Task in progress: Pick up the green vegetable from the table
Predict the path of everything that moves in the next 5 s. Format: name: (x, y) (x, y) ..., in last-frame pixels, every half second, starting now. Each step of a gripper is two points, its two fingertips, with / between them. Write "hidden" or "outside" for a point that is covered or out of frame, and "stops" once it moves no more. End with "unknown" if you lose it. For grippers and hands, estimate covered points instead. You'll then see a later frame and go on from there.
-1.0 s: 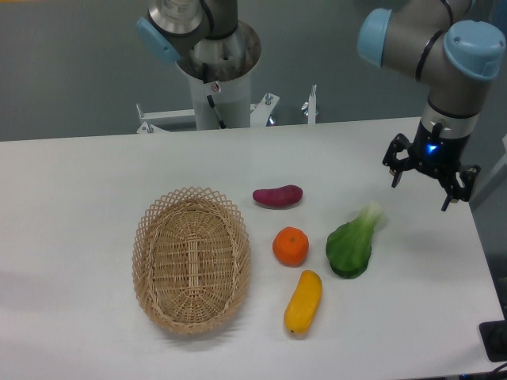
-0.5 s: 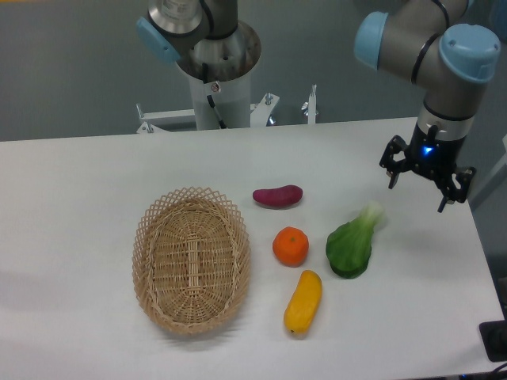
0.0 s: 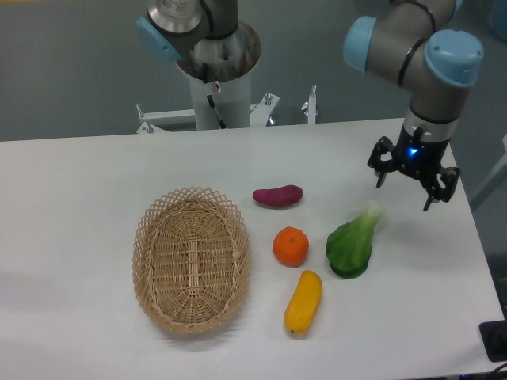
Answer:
green bok choy: (353, 244) (353, 244) (353, 244) (353, 244) (353, 244) (353, 244) (361, 245) (374, 253) (375, 264) (371, 266) (366, 268)
gripper: (426, 207)/(383, 186) (399, 205)/(360, 185) (393, 213)/(357, 193) (390, 221)/(354, 201) (383, 225)/(349, 204) (377, 223)/(357, 211) (378, 222)/(364, 213) (404, 226)/(388, 219) (385, 237)/(367, 233) (376, 238)/(357, 234) (378, 239)/(359, 235)

